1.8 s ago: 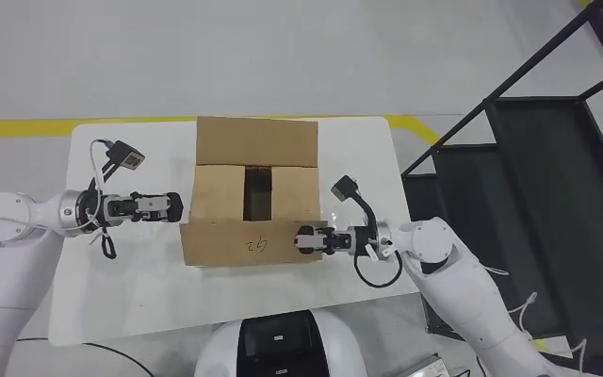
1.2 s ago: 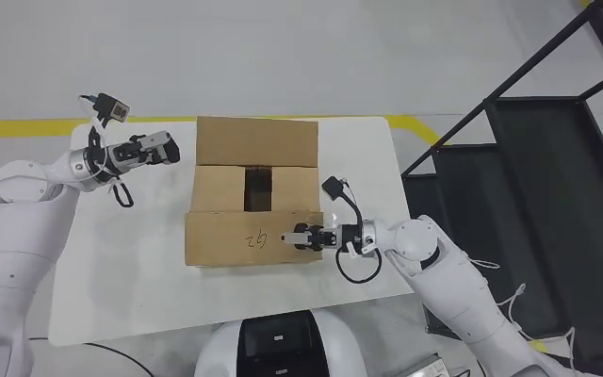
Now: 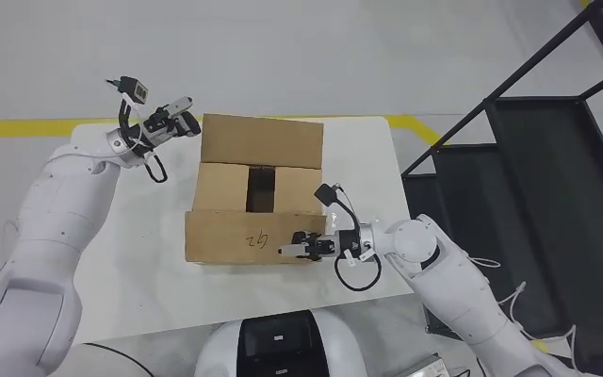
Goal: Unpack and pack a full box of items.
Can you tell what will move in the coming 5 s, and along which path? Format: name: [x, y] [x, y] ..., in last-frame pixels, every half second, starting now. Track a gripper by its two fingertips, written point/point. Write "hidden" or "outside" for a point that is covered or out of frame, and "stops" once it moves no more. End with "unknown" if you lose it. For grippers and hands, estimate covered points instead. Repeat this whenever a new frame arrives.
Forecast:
brown cardboard box: [258, 202] [258, 202] [258, 202] [258, 202] [258, 202] [259, 202] [261, 202] [262, 203] [262, 205] [263, 210] [263, 214]
robot's left gripper: [201, 119]/[188, 100] [200, 142]/[186, 121] [200, 140]/[186, 120] [190, 112]/[176, 95] [199, 113]/[206, 98] [199, 111]/[192, 96] [192, 123]/[183, 108] [209, 117]/[209, 98] [216, 116]/[203, 97] [230, 144]/[218, 123] [228, 165]/[221, 146]

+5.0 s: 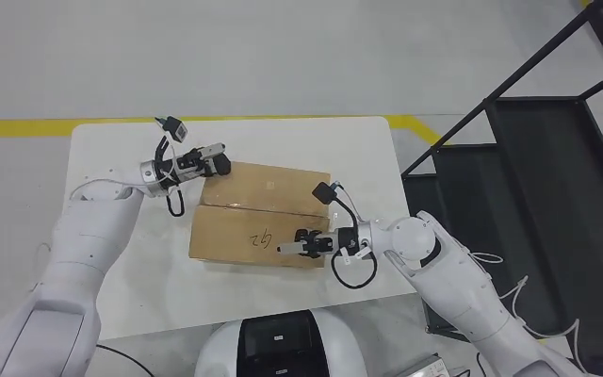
robot's left gripper: [228, 165]/[221, 146] [227, 171]/[218, 152] [228, 198]/[222, 179] [214, 204]/[210, 190] stops
robot's right gripper: [279, 250]/[296, 242] [280, 236]/[301, 231] [279, 237]/[301, 232] [279, 239]/[301, 233] [307, 241]/[324, 232] [356, 233]/[375, 232] [358, 237]/[389, 233] [363, 230]/[403, 220] [365, 223]/[402, 215] [363, 222]/[407, 216] [366, 222]/[410, 216]

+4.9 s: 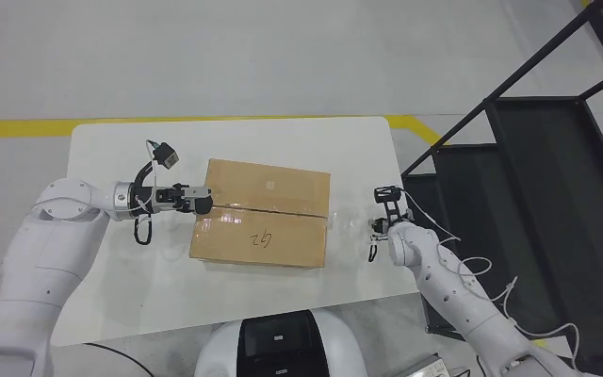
clear tape strip: [349, 222] [350, 224] [349, 228] [349, 231] [353, 232] [356, 233] [368, 230] [369, 229] [362, 235] [345, 220] [328, 205]
robot's right gripper: [366, 222]/[410, 216] [366, 217]/[412, 212] [361, 232]/[397, 223] [352, 247]/[368, 240] [353, 249]/[353, 249] [364, 251]/[364, 251] [410, 241]/[410, 241] [412, 240]/[412, 240] [389, 262]/[389, 262] [377, 241]/[376, 241] [336, 195]/[337, 195]

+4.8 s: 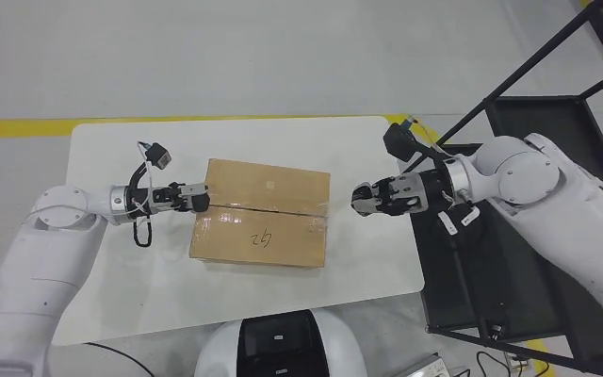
brown cardboard box: [263, 214] [263, 214] [263, 214] [263, 214] [263, 214] [263, 214] [263, 214] [263, 214] [262, 219] [263, 225] [264, 226]
clear tape strip: [334, 207] [320, 200] [307, 194] [297, 192] [292, 198] [287, 205] [280, 206] [276, 208] [271, 214] [274, 219] [274, 221]
robot's left gripper: [207, 201]/[204, 188] [202, 198]/[197, 185] [202, 199]/[197, 185] [202, 196]/[197, 181] [201, 198]/[197, 184] [201, 200]/[198, 185] [201, 201]/[199, 186] [201, 201]/[198, 187] [202, 203]/[199, 188] [207, 204]/[207, 189] [206, 207]/[196, 198]
robot's right gripper: [351, 208]/[351, 208] [320, 193]/[320, 192] [311, 184]/[311, 184] [306, 192]/[306, 191] [284, 193]/[284, 193] [268, 204]/[268, 204] [259, 208]/[259, 208] [249, 211]/[249, 211] [238, 221]/[238, 221] [253, 220]/[253, 220] [253, 219]/[254, 219]

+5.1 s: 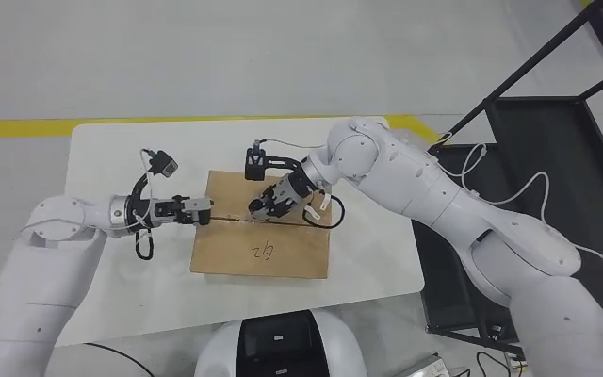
brown cardboard box: [264, 226] [264, 226] [264, 226] [264, 226] [264, 226] [246, 266] stops
clear tape strip: [273, 221] [279, 224] [284, 227] [289, 231] [285, 234] [271, 276] [271, 276] [271, 275] [268, 271] stops
robot's left gripper: [214, 212]/[209, 203] [222, 209]/[228, 197] [219, 213]/[230, 203] [221, 210]/[229, 200] [217, 209]/[215, 199] [214, 212]/[215, 201] [214, 212]/[215, 201] [209, 198]/[198, 188] [178, 178]/[151, 169] [172, 176]/[144, 166] [176, 178]/[151, 167]
robot's right gripper: [253, 219]/[253, 218] [255, 211]/[255, 211] [262, 218]/[262, 218] [282, 237]/[282, 236] [268, 244]/[267, 243] [254, 256]/[254, 256] [254, 256]/[254, 256] [262, 261]/[262, 261] [257, 250]/[257, 250] [239, 255]/[239, 254] [243, 251]/[243, 251]

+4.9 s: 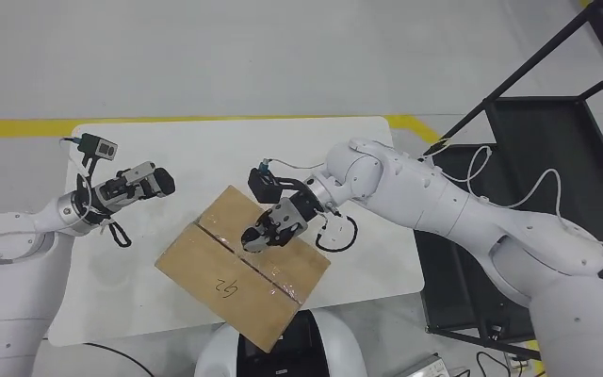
clear tape strip: [264, 270] [261, 270] [259, 269] [256, 267] [254, 266] [247, 261] [241, 258] stops
robot's left gripper: [176, 177]/[150, 166] [175, 180]/[150, 168] [175, 181]/[150, 169] [173, 182]/[149, 169] [171, 184]/[145, 171] [174, 185]/[150, 172] [183, 191]/[164, 176] [190, 205]/[168, 197] [202, 224]/[202, 213] [191, 219]/[194, 205] [190, 205]/[183, 186]
robot's right gripper: [245, 251]/[244, 251] [232, 261]/[232, 261] [232, 248]/[232, 248] [228, 239]/[228, 239] [222, 236]/[223, 234] [218, 244]/[221, 210] [219, 225]/[225, 193] [234, 224]/[231, 189] [287, 239]/[271, 202] [315, 246]/[294, 206] [324, 248]/[299, 206]

